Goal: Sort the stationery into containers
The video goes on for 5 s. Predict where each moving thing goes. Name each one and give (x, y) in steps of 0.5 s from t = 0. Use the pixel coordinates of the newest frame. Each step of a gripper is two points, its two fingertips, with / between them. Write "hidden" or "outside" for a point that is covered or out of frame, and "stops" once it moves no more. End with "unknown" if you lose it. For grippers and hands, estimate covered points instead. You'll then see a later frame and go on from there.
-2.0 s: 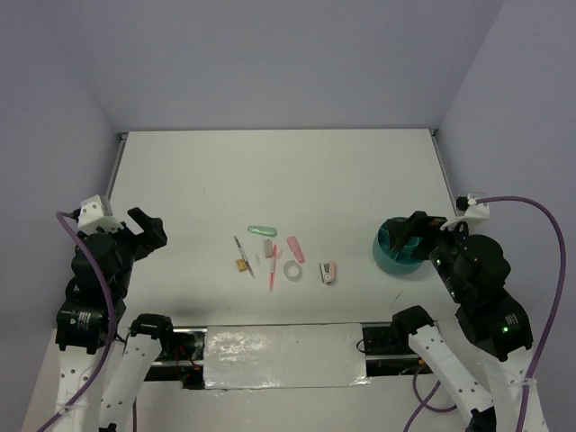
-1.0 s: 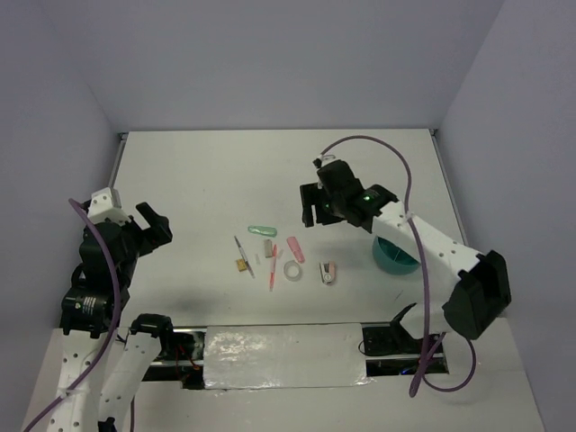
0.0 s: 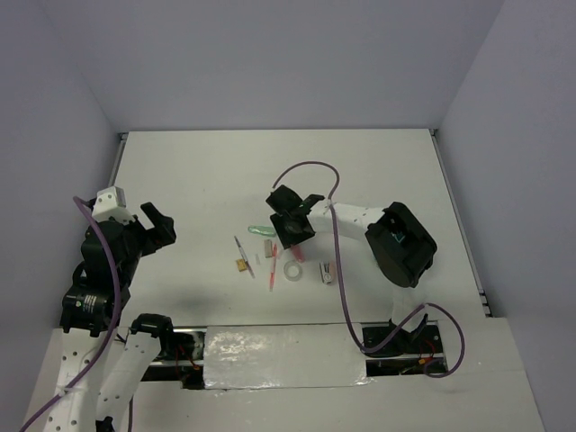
pink translucent case: (295, 249) (296, 248) (326, 214) hidden hidden hidden hidden hidden hidden hidden hidden
robot's left gripper: (138, 229)/(170, 218) (140, 228)/(172, 218) (142, 227)/(174, 218) (145, 226)/(177, 218) (150, 226)/(182, 219) (152, 226)/(183, 219) (152, 226)/(183, 220) (152, 226)/(184, 220) (152, 226)/(184, 220) stops
robot's right gripper: (288, 246)/(301, 240) (290, 241)/(295, 238) (317, 203)/(324, 202) (374, 193)/(383, 193) (388, 219)/(396, 221) (389, 219)/(397, 220) (389, 219)/(398, 221) (386, 218)/(401, 221) (356, 206)/(388, 208) (279, 217)/(305, 205) (258, 237)/(273, 220)

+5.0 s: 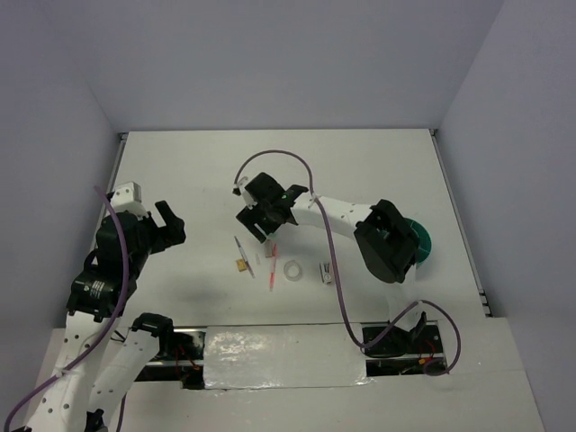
green translucent case: (262, 231) (262, 231) (270, 227) (310, 206) hidden hidden hidden hidden hidden hidden hidden
robot's left gripper: (149, 229)/(181, 220) (149, 229)/(181, 221) (149, 229)/(181, 221) (149, 229)/(181, 221) (152, 228)/(183, 221) (156, 227)/(188, 221) (159, 227)/(191, 222) stops
robot's right gripper: (258, 237)/(273, 220) (248, 233)/(257, 220) (255, 228)/(257, 223) (282, 190)/(286, 187) (361, 205)/(367, 204) (385, 223)/(391, 224) (390, 220)/(397, 221) (389, 221)/(396, 221) (386, 221)/(397, 222) (369, 218)/(396, 220) (326, 225)/(358, 221)

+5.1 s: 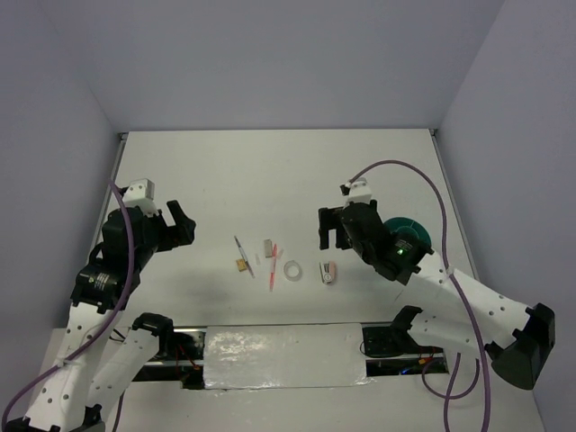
clear tape roll: (292, 270) (292, 270) (290, 272) (307, 256) (357, 215) (348, 221) (335, 230) (340, 222) (357, 213) (389, 213) (401, 219)
robot's left gripper: (161, 227)/(193, 222) (163, 227)/(194, 222) (165, 228)/(196, 223) (165, 227)/(196, 223) (182, 224)/(210, 223) (291, 224)/(307, 230) (316, 218)/(330, 222) (330, 225)/(334, 226) (353, 204)/(357, 207) (390, 210)/(393, 215) (395, 216)/(399, 221)
robot's right gripper: (321, 230)/(352, 224) (296, 261)/(312, 255) (290, 269)/(297, 266) (305, 248)/(305, 248) (367, 211)/(367, 211) (350, 223)/(350, 223) (340, 229)/(340, 229) (341, 226)/(341, 226) (364, 227)/(395, 231) (394, 230)/(425, 236) (393, 233)/(425, 237)

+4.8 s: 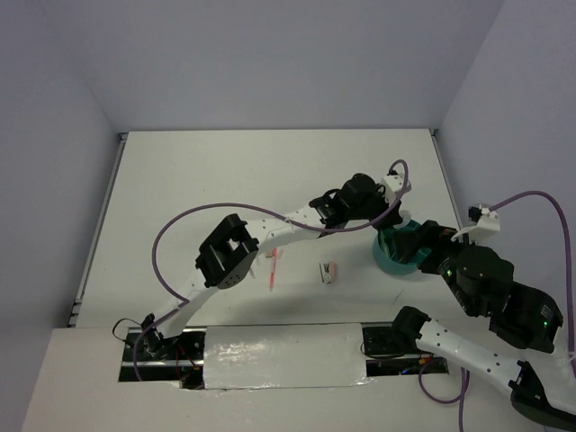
robot's left gripper: (397, 214)/(400, 219) (389, 208)/(403, 229) (353, 183)/(378, 196) (196, 210)/(228, 201) (137, 237)/(170, 224) (150, 235)/(183, 225) (154, 233)/(187, 226) (156, 233)/(189, 226) stops
robot's right gripper: (394, 232)/(426, 237) (389, 233)/(422, 237) (374, 234)/(407, 236) (304, 245)/(333, 239) (255, 239)/(272, 234) (257, 242)/(270, 238) (260, 241)/(272, 237) (263, 240)/(272, 237) (262, 242)/(274, 237) (262, 241)/(276, 236) (270, 243)/(275, 240)

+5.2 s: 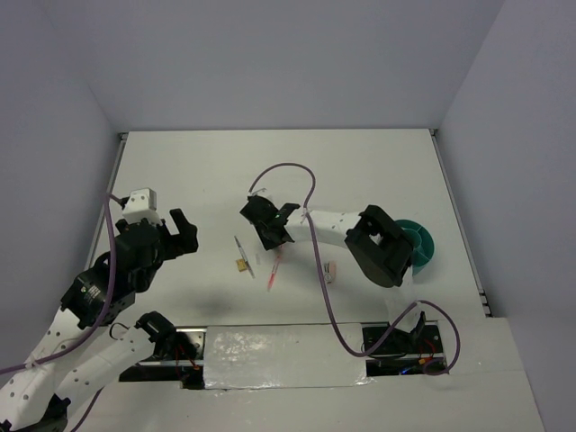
grey eraser: (275, 245) (287, 235) hidden hidden hidden hidden (347, 229) (395, 246) hidden hidden hidden
robot's left gripper: (161, 232)/(194, 226) (179, 232)/(210, 228) (278, 240)/(295, 249) (304, 226)/(315, 233) (311, 220)/(319, 226) (317, 224)/(319, 225) (344, 231)/(345, 234) (404, 260)/(405, 265) (414, 255)/(415, 259) (411, 254)/(412, 259) (409, 249)/(412, 264)
robot's right gripper: (271, 243)/(276, 240) (278, 226)/(283, 225) (298, 210)/(305, 210) (316, 207)/(322, 207) (314, 208)/(321, 209) (305, 209)/(327, 211) (388, 207)/(413, 217) (419, 216)/(447, 225) (431, 221)/(457, 229) (441, 220)/(466, 229) (441, 220)/(465, 229)

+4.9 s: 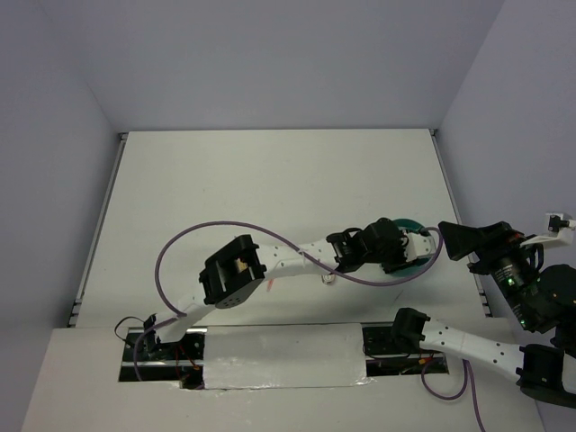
small yellow eraser: (241, 265) hidden hidden (241, 265) hidden hidden hidden hidden hidden hidden (256, 250)
robot's left gripper: (408, 251)/(411, 264) (400, 247)/(406, 264) (313, 173)/(344, 189) (157, 216)/(190, 207) (132, 238)/(165, 232) (150, 234)/(185, 233) (152, 233)/(187, 233) (153, 233)/(187, 232) (153, 232)/(188, 232) (153, 233)/(187, 233) (191, 231)/(218, 232)
robot's right gripper: (441, 220)/(465, 229) (440, 220)/(465, 228) (415, 209)/(443, 214) (243, 242)/(270, 230) (214, 269)/(232, 258) (225, 267)/(241, 259) (231, 272)/(246, 264) (232, 271)/(245, 264) (236, 270)/(245, 265) (238, 270)/(242, 268) (251, 258)/(255, 254)

